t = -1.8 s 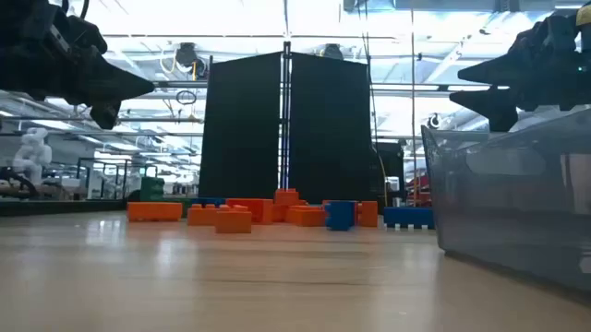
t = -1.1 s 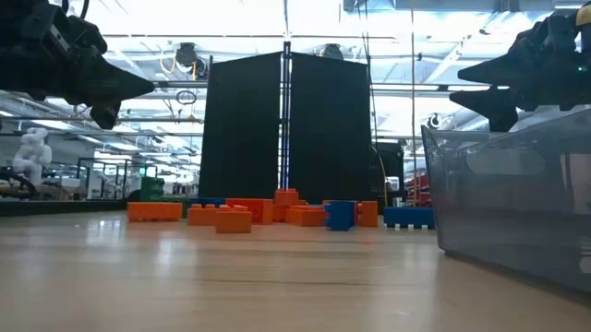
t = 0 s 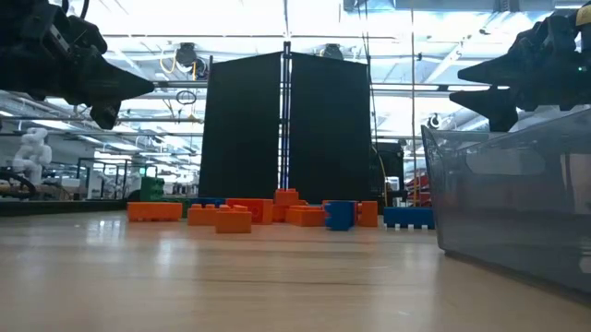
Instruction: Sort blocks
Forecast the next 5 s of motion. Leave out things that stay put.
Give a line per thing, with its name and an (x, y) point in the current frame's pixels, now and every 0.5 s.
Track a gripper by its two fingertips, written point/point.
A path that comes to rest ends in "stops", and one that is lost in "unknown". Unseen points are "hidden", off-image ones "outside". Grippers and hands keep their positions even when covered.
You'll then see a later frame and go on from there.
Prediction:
robot's left gripper: (166, 78)/(166, 78) (166, 78)/(166, 78) (167, 77)/(167, 77) (172, 49)/(172, 49) outside (188, 70)/(187, 67) (167, 104)/(165, 107) (176, 139)/(170, 137) (173, 159)/(165, 156) (168, 160)/(165, 160) (188, 142)/(185, 140)
robot's right gripper: (459, 75)/(451, 96) (457, 76)/(450, 96) (456, 77)/(450, 98) (452, 80)/(450, 103) (452, 82)/(451, 104) (451, 83)/(451, 105) stops

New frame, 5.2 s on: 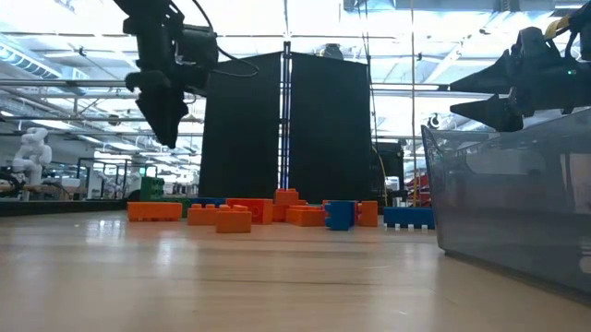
small green block: (151, 189) (151, 189) (151, 189) (151, 189) (149, 188) (143, 181) (122, 91) hidden hidden hidden hidden
robot's left gripper: (180, 140)/(174, 135) (164, 164)/(150, 159) (171, 164)/(154, 161) (160, 182)/(140, 181) (171, 181)/(159, 181) (167, 163)/(162, 164) (128, 67)/(130, 55) outside outside outside (176, 77)/(190, 74)

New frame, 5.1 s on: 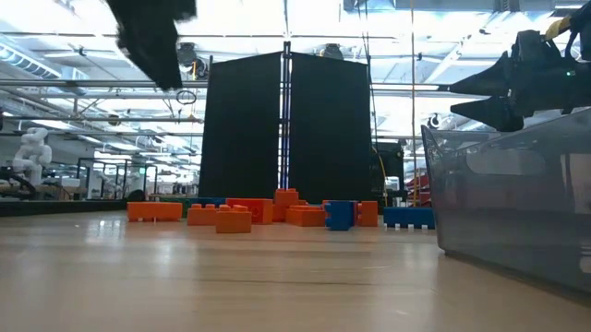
long green block: (178, 207) (178, 207) (178, 207) (178, 207) (173, 122) (39, 17) hidden hidden hidden hidden hidden
robot's left gripper: (180, 90)/(192, 90) (189, 159)/(197, 158) (194, 189)/(196, 187) (194, 201)/(194, 202) (180, 114)/(182, 111) (54, 14)/outside outside outside (144, 73)/(163, 63) (204, 132)/(226, 128) (200, 184)/(225, 182)

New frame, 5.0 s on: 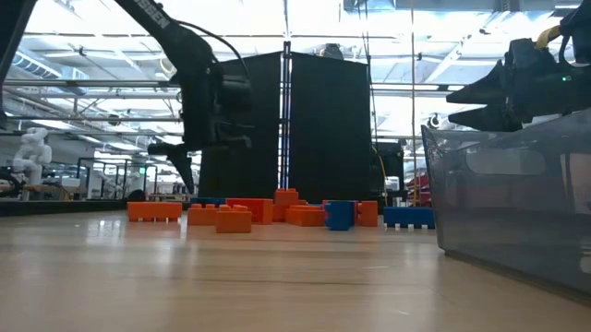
robot's left gripper: (200, 184)/(225, 182) (203, 190)/(228, 188) (202, 207)/(225, 206) (216, 188)/(230, 188) (191, 82)/(201, 75) outside outside outside outside (134, 84)/(171, 80) (157, 137)/(191, 143)

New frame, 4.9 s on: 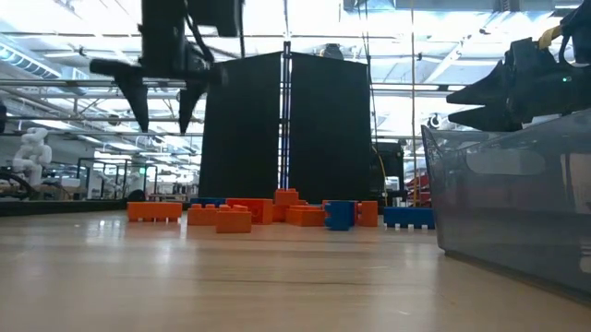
robot's left gripper: (156, 125)/(191, 129) (158, 157)/(189, 166) (147, 187)/(178, 195) (143, 190)/(173, 199) (146, 195)/(171, 202) (149, 200)/(164, 204) (159, 117)/(171, 117) outside outside (9, 29)/(46, 21) (177, 110)/(200, 110)

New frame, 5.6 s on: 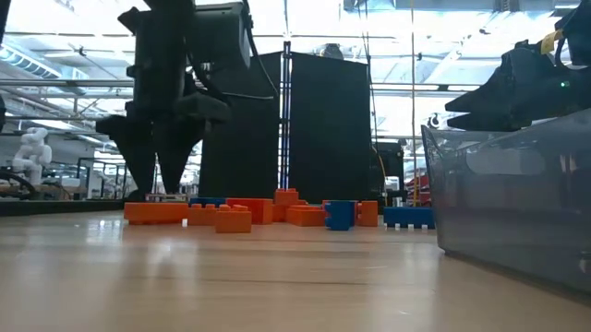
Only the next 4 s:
long orange block: (156, 213) (156, 213) (156, 213) (222, 154) (287, 96) (365, 35) (440, 5) (477, 7) (505, 15)
robot's left gripper: (160, 180)/(185, 179) (157, 183)/(189, 182) (146, 207)/(174, 207) (161, 204)/(173, 204) (298, 92)/(310, 81) (378, 33)/(389, 14) outside outside (535, 7)/outside
robot's right gripper: (447, 108)/(448, 122) (447, 107)/(448, 122) (447, 107)/(448, 122) (447, 108)/(448, 122) (447, 108)/(448, 122) (447, 109)/(448, 124) (445, 116)/(448, 132) (444, 126)/(448, 142) (444, 129)/(448, 144)

